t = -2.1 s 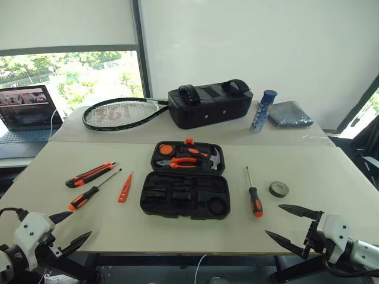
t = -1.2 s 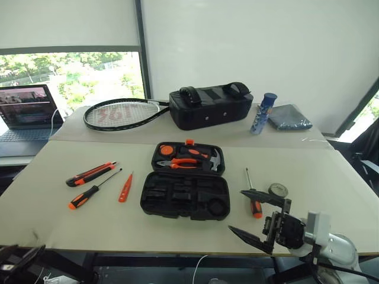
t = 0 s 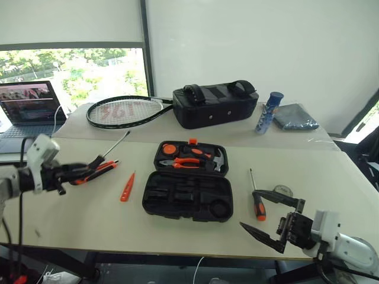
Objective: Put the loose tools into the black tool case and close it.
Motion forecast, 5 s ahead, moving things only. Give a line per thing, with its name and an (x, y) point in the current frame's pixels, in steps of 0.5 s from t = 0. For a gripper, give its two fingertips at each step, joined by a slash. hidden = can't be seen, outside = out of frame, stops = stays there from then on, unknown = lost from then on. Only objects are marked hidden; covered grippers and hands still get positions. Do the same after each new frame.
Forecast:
black and orange flathead screwdriver: (97, 161) (137, 158) (158, 167) (179, 176) stops
left gripper: (90, 166)/(95, 170) (128, 159)/(130, 165) (149, 166)/(148, 172) (170, 173)/(166, 179) (171, 173)/(162, 181) (173, 173)/(157, 183) (175, 173)/(156, 184) (178, 175)/(159, 186) (160, 176)/(149, 191) (128, 176)/(128, 199) (134, 178)/(135, 205)
right gripper: (253, 191)/(239, 222) (260, 194)/(244, 224) (262, 196)/(245, 226) (265, 199)/(246, 227) (264, 199)/(245, 227) (264, 200)/(244, 228) (264, 200)/(244, 228) (263, 199)/(243, 226) (273, 205)/(253, 229) (293, 216)/(270, 235) (276, 193)/(256, 203)

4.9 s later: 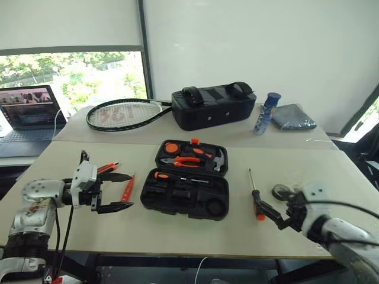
black and orange flathead screwdriver: (179, 178) (178, 177) (176, 177) (174, 177) (176, 177) (178, 177) (179, 177) (179, 179) (178, 179) (177, 179) (172, 179)
black and orange screwdriver: (256, 197) (258, 196) (262, 170) (230, 170) (210, 177) (194, 182) (197, 182) (198, 185) (196, 186) (195, 187) (190, 188)
orange and black utility knife: (94, 175) (92, 174) (89, 176) (87, 177) (89, 175) (91, 175) (92, 174) (92, 174) (91, 174) (91, 175) (84, 177)
black tool case: (188, 180) (187, 179) (185, 179) (183, 179) (185, 179) (187, 179) (187, 179) (187, 181) (187, 181) (185, 181) (180, 181)
left gripper: (133, 177)/(134, 204) (141, 181)/(142, 209) (139, 184)/(141, 211) (136, 186)/(139, 213) (135, 189)/(138, 215) (135, 191)/(139, 217) (136, 191)/(140, 218) (137, 191)/(141, 217) (139, 188)/(143, 214) (140, 185)/(145, 212) (142, 185)/(146, 211)
right gripper: (277, 191)/(256, 201) (271, 205)/(259, 209) (277, 181)/(265, 188) (246, 174)/(238, 183) (226, 177)/(221, 187) (210, 179)/(207, 189) (213, 179)/(210, 190) (211, 181)/(210, 191) (204, 184)/(204, 190) (194, 186)/(195, 189) (188, 186)/(189, 189)

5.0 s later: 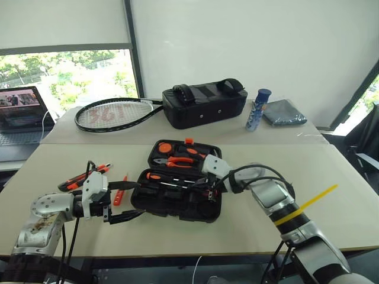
black and orange flathead screwdriver: (172, 179) (174, 179) (175, 179) (176, 179) (177, 179) (181, 178) (180, 179) (179, 179) (178, 179) (177, 179) (175, 179)
black and orange screwdriver: (190, 188) (193, 188) (194, 188) (195, 188) (195, 188) (199, 188) (198, 188) (198, 188) (197, 188) (195, 188) (193, 188)
orange voltage tester pen: (121, 191) (122, 190) (123, 189) (123, 188) (120, 186) (146, 163) (167, 180) (171, 185) (170, 186) (167, 186) (164, 187)
orange and black utility knife: (84, 177) (86, 176) (88, 176) (90, 176) (91, 175) (95, 173) (93, 173) (92, 173) (91, 174) (89, 175) (87, 176)
black tool case: (180, 181) (182, 181) (184, 181) (184, 181) (185, 181) (189, 181) (188, 181) (187, 181) (186, 181) (184, 181) (183, 181)
left gripper: (142, 185)/(146, 211) (125, 183)/(133, 207) (117, 186)/(126, 202) (121, 187)/(126, 196) (121, 186)/(123, 189) (142, 164)/(143, 170) (161, 177)/(160, 185) (164, 180)/(161, 188) (162, 180)/(159, 189) (160, 181)/(156, 189) (158, 183)/(154, 189)
right gripper: (188, 186)/(189, 189) (211, 164)/(208, 175) (231, 170)/(224, 190) (238, 173)/(228, 198) (243, 176)/(232, 206) (241, 176)/(231, 207) (218, 178)/(207, 204) (213, 187)/(203, 210) (219, 189)/(208, 212) (221, 188)/(210, 211) (222, 187)/(210, 208)

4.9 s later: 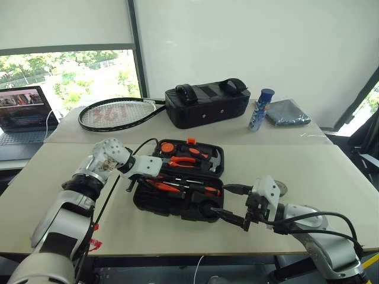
orange and black utility knife: (87, 176) (88, 176) (91, 175) (92, 174) (92, 174) (91, 174) (92, 174) stops
left gripper: (158, 182)/(153, 189) (160, 186)/(159, 189) (162, 184)/(160, 187) (168, 185)/(165, 188) (165, 184)/(162, 187) (164, 185)/(162, 188) (164, 188)/(161, 191) (167, 187)/(165, 192) (166, 187)/(164, 191) (166, 186)/(164, 191) (169, 185)/(166, 190)

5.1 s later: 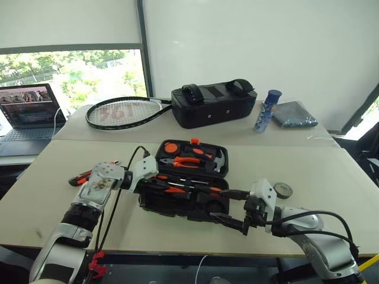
orange and black utility knife: (94, 173) (91, 174) (89, 175) (94, 173) (95, 172) (93, 173) (101, 174) (127, 184) (153, 193) (169, 201) (175, 202)
left gripper: (170, 185)/(166, 190) (150, 182)/(150, 191) (125, 177)/(132, 192) (38, 212)/(62, 217) (55, 166)/(77, 175) (81, 166)/(95, 177) (93, 174)/(103, 181) (119, 180)/(123, 190) (144, 185)/(142, 199) (162, 191)/(156, 207) (167, 187)/(161, 205)
right gripper: (220, 193)/(210, 214) (221, 189)/(211, 211) (223, 185)/(213, 209) (229, 185)/(219, 213) (228, 180)/(218, 209) (233, 177)/(221, 205) (239, 175)/(226, 202) (241, 183)/(229, 210) (242, 190)/(232, 217) (245, 196)/(234, 223) (245, 195)/(234, 221)

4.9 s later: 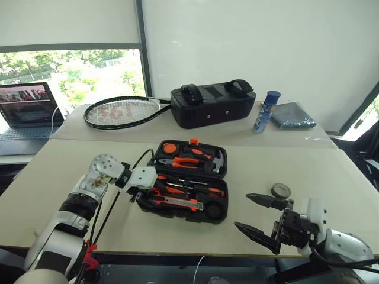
orange and black utility knife: (175, 202) (178, 204) (176, 204) (176, 204) (176, 204) (177, 205) (177, 204) (172, 206) (169, 207) stops
left gripper: (166, 191)/(160, 208) (174, 174)/(167, 194) (194, 198)/(190, 201) (187, 201)/(184, 204) (181, 205)/(178, 208) (185, 199)/(182, 202) (187, 198)/(184, 201) (182, 200)/(179, 203) (171, 202)/(168, 207) (159, 193)/(158, 207) (147, 185)/(147, 208)
right gripper: (245, 195)/(234, 222) (245, 192)/(232, 219) (243, 191)/(230, 216) (243, 191)/(230, 217) (243, 192)/(230, 217) (243, 192)/(230, 217) (243, 192)/(230, 217) (243, 192)/(230, 217) (249, 193)/(235, 217) (277, 193)/(261, 215) (306, 194)/(287, 213)

